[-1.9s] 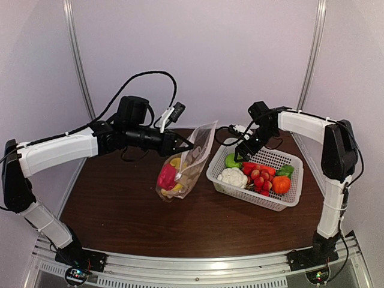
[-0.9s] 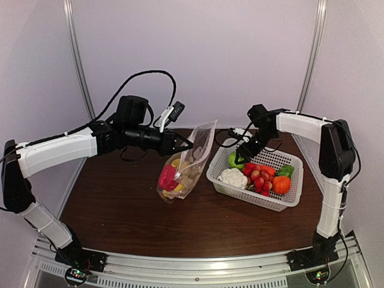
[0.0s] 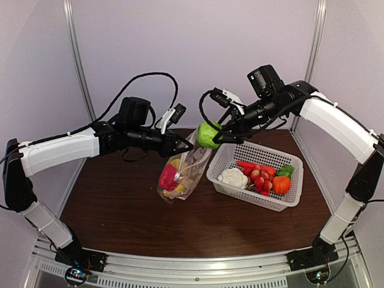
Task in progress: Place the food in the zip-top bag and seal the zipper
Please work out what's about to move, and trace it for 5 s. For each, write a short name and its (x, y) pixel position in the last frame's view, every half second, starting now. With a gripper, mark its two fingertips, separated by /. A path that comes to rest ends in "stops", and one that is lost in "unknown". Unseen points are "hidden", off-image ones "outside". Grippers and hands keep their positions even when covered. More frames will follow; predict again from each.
clear zip-top bag: (185, 166) (185, 166) (183, 163) (177, 154) (174, 154) (180, 166) stops
green apple: (209, 135) (205, 142) (198, 151) (184, 165) (180, 162) (185, 171) (186, 172) stops
small orange pumpkin: (281, 184) (281, 184) (281, 184) (281, 184) (281, 184) (281, 184) (281, 185) (280, 185) (281, 173) (243, 135) (203, 140)
red bell pepper: (169, 178) (169, 178) (168, 178) (164, 177) (159, 174) (160, 180) stops
yellow lemon: (176, 164) (176, 165) (174, 166) (170, 163) (164, 160) (167, 168) (169, 168) stops
robot's left gripper: (192, 147)/(192, 148) (189, 147)/(190, 147) (189, 144)/(190, 144) (172, 130)/(172, 130) (185, 148)/(186, 148) (188, 143)/(188, 144) stops
robot's right gripper: (214, 140)/(217, 129) (206, 152)/(211, 142) (200, 147)/(210, 135) (244, 123)/(251, 110) (255, 148)/(267, 136) (271, 170)/(284, 157) (278, 185)/(291, 170) (277, 192)/(288, 179) (280, 178)/(290, 167) (248, 136)/(254, 125) (203, 147)/(207, 138)

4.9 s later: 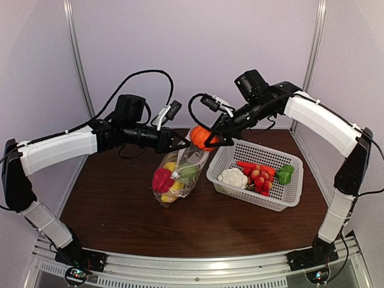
clear zip-top bag: (182, 166) (182, 167) (182, 167) (184, 156) (182, 153) (181, 156) (184, 167) (184, 168) (185, 168) (190, 171) (195, 174)
green apple: (187, 173) (188, 174) (190, 173) (195, 168) (193, 165) (192, 167) (193, 177) (194, 177) (194, 177) (195, 179) (196, 181)
small orange pumpkin: (203, 138) (196, 154) (182, 171) (183, 182) (180, 182) (178, 183) (182, 190) (183, 191) (183, 191) (190, 191) (198, 191)
carrot with green leaves: (266, 170) (266, 170) (266, 170) (266, 170) (266, 170) (266, 170) (266, 170) (267, 157) (269, 141) (253, 154) (233, 173)
red bell pepper: (163, 180) (163, 181) (163, 181) (169, 181) (167, 178) (166, 179) (166, 187) (167, 187) (167, 187) (172, 189) (178, 191)
yellow lemon: (170, 169) (171, 169) (171, 169) (178, 169) (180, 163) (180, 164) (178, 174) (178, 174) (178, 175) (179, 176) (180, 178)
yellow corn cob: (172, 192) (173, 193) (172, 194) (180, 200) (177, 196) (175, 195) (176, 202) (176, 202) (175, 202) (182, 204) (191, 206)
robot's left gripper: (190, 145)/(190, 145) (189, 144)/(189, 144) (188, 144)/(189, 144) (168, 119)/(168, 119) (184, 139)/(184, 139) (178, 124)/(178, 124) (186, 141)/(186, 141) (186, 141)/(186, 141) (186, 141)/(186, 141) (196, 140)/(197, 140) (209, 145)/(209, 145)
robot's right gripper: (206, 144)/(210, 135) (196, 159)/(202, 150) (196, 146)/(206, 132) (259, 137)/(271, 123) (271, 161)/(279, 150) (267, 170)/(273, 160) (264, 177)/(271, 166) (271, 165)/(276, 158) (279, 148)/(284, 140) (243, 162)/(244, 153) (238, 178)/(241, 173)

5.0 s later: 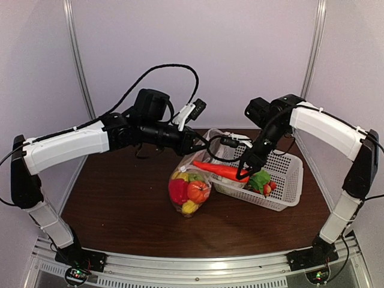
clear zip-top bag: (195, 174) (195, 162) (196, 166) (198, 172) (198, 177) (196, 179) (189, 171) (174, 154) (176, 173) (178, 170) (179, 170)
green apple: (196, 181) (191, 161) (193, 167) (194, 171) (195, 178) (197, 185) (191, 178) (177, 159) (183, 175) stops
small orange pumpkin: (198, 191) (190, 171) (196, 179) (199, 186) (201, 193) (203, 199) (193, 192) (167, 175) (168, 191) (173, 190) (175, 190)
carrot with green leaves: (232, 173) (241, 164) (242, 169) (240, 174) (234, 181) (235, 197) (233, 226) (227, 230) stops
red bell pepper: (178, 191) (174, 165) (179, 178) (180, 185) (181, 193) (183, 202) (175, 193) (154, 166) (156, 175) (159, 176) (160, 176)
yellow lemon: (180, 178) (180, 155) (182, 165) (180, 170) (178, 180) (178, 189) (173, 180) (163, 153) (170, 170) (172, 167) (172, 167)
yellow corn cob: (191, 206) (177, 182) (189, 192) (190, 200) (193, 208) (197, 216) (187, 207) (157, 184) (152, 191) (158, 194) (159, 195)
robot's left gripper: (209, 145)/(209, 145) (220, 149)/(220, 149) (208, 139)/(209, 139) (226, 154)/(226, 154) (226, 152)/(226, 153) (209, 139)/(210, 140) (191, 130)/(191, 130) (184, 128)/(185, 128) (190, 151)/(191, 151) (195, 147)/(196, 147) (198, 147)/(199, 147)
robot's right gripper: (238, 178)/(241, 173) (240, 163)/(244, 164) (248, 170)/(251, 170) (238, 170)/(242, 172) (222, 143)/(225, 155) (256, 112)/(258, 117) (260, 195)/(262, 179) (239, 208)/(240, 191) (208, 166)/(217, 161) (201, 170)/(208, 169) (205, 162)/(211, 160)

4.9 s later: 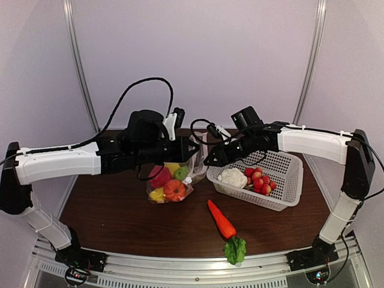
clear zip-top bag: (179, 170) (180, 170) (180, 170) (190, 154) (175, 140) (183, 156) stops
green apple: (182, 174) (183, 174) (183, 173) (199, 157) (178, 147) (189, 159) (190, 164) stops
small orange pumpkin: (175, 190) (176, 190) (177, 190) (193, 174) (170, 163) (177, 174) (174, 177) stops
carrot with green leaves: (227, 230) (227, 230) (227, 230) (227, 230) (227, 230) (227, 230) (223, 229) (212, 227) (210, 223) (216, 216) (224, 214)
red bell pepper: (160, 176) (161, 176) (161, 176) (182, 171) (159, 158) (169, 160) (172, 163) stops
yellow lemon: (172, 167) (173, 168) (172, 168) (188, 156) (166, 146) (184, 153) (189, 157) stops
yellow corn cob: (158, 194) (160, 195) (161, 196) (186, 186) (162, 175) stops
robot's left gripper: (198, 147)/(198, 147) (200, 147)/(200, 147) (201, 147)/(202, 147) (172, 132)/(172, 132) (158, 94)/(158, 94) (175, 151)/(176, 151) (176, 137)/(176, 137) stops
robot's right gripper: (205, 163)/(210, 162) (206, 158)/(210, 156) (207, 155)/(207, 155) (211, 124)/(211, 124) (203, 119)/(203, 119) (225, 166)/(229, 162) (236, 222)/(237, 211) (214, 222)/(218, 211) (214, 228)/(220, 216) (204, 220)/(213, 210) (212, 217)/(215, 212)

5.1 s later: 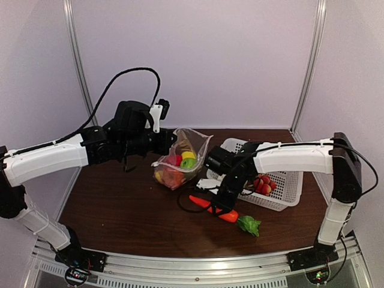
clear zip-top bag: (182, 158) (179, 160) (182, 168) (181, 168) (178, 166) (176, 161) (172, 156) (172, 163) stops
green apple: (189, 166) (190, 171) (195, 180) (194, 182) (193, 181) (192, 177) (185, 171) (176, 173) stops
small orange pumpkin: (173, 178) (172, 182) (178, 194) (175, 194) (173, 193) (171, 189) (165, 182) (161, 184) stops
carrot with green leaves: (226, 214) (200, 164) (181, 139) (178, 125) (178, 143) (179, 158) (176, 162) (178, 170) stops
white cauliflower: (232, 179) (232, 179) (232, 179) (232, 179) (232, 179) (232, 179) (232, 179) (232, 179) (232, 179) (231, 174) (229, 168)
red bell pepper: (172, 163) (173, 169) (175, 183) (174, 183) (173, 182) (170, 178) (161, 172) (153, 173) stops
yellow lemon: (188, 157) (187, 163) (190, 174) (190, 174) (189, 173) (188, 170) (181, 163) (172, 161) stops
yellow corn cob: (161, 176) (161, 182) (168, 201) (165, 198) (165, 197) (163, 194) (155, 188) (148, 186) stops
robot's left gripper: (175, 138)/(176, 138) (176, 136)/(176, 136) (176, 133)/(176, 133) (174, 135)/(174, 135) (168, 133)/(168, 133) (168, 133)/(169, 133) (160, 103)/(160, 103) (174, 138)/(175, 138) (172, 137)/(172, 137) stops
robot's right gripper: (215, 214)/(218, 209) (200, 175)/(200, 167) (174, 143)/(174, 135) (172, 128)/(172, 119) (173, 144)/(173, 136) (177, 146)/(179, 129) (244, 101)/(250, 93) (249, 160)/(256, 151) (237, 181)/(243, 169) (230, 183)/(236, 172) (233, 169)/(238, 161)

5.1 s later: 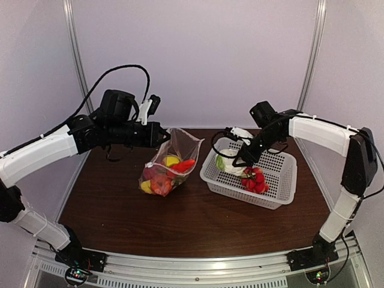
clear zip-top bag: (171, 163) (172, 163) (173, 163) (173, 163) (173, 163) (173, 163) (173, 163) (173, 163) (173, 163) (176, 163) (197, 157)
green apple: (176, 173) (177, 174) (177, 174) (177, 174) (178, 173) (178, 173) (178, 173) (178, 174) (178, 174) (181, 174) (206, 166)
small orange pumpkin: (161, 185) (162, 185) (162, 185) (163, 185) (163, 185) (163, 185) (163, 185) (163, 185) (164, 186) (168, 186) (200, 183)
carrot with green leaves: (176, 169) (178, 170) (179, 171) (180, 170) (181, 170) (181, 170) (181, 170) (180, 170) (180, 171) (182, 169) (201, 152)
white cauliflower: (230, 162) (237, 147) (238, 137) (246, 136) (244, 146) (227, 173) (225, 177) stops
bunch of red lychees: (254, 180) (247, 178) (238, 175) (247, 170) (253, 170) (254, 176) (255, 177) (255, 178) (255, 178) (255, 174) (254, 149)
red bell pepper: (152, 173) (153, 173) (153, 173) (153, 173) (154, 173) (154, 173) (154, 173) (154, 173) (154, 174) (157, 175) (181, 184)
yellow lemon: (172, 161) (172, 162) (172, 162) (172, 162) (172, 162) (172, 162) (172, 162) (172, 162) (172, 162) (174, 163) (188, 167)
yellow corn cob: (148, 187) (148, 187) (148, 187) (149, 187) (149, 187) (149, 187) (149, 187) (149, 187) (149, 187) (154, 189) (190, 199)
robot's left gripper: (169, 137)/(170, 137) (173, 137)/(173, 137) (175, 138)/(175, 138) (175, 138)/(175, 137) (175, 137)/(176, 137) (175, 137)/(175, 137) (175, 138)/(176, 138) (174, 138)/(175, 138) (174, 138)/(174, 138) (174, 140)/(174, 140) (190, 128)/(190, 128)
robot's right gripper: (234, 165)/(239, 156) (240, 150)/(243, 140) (242, 140)/(244, 139) (247, 120)/(249, 119) (245, 145)/(254, 142) (248, 158)/(256, 147) (257, 178)/(257, 164) (264, 183)/(262, 167) (261, 187)/(260, 174) (251, 175)/(251, 173) (258, 132)/(258, 132)

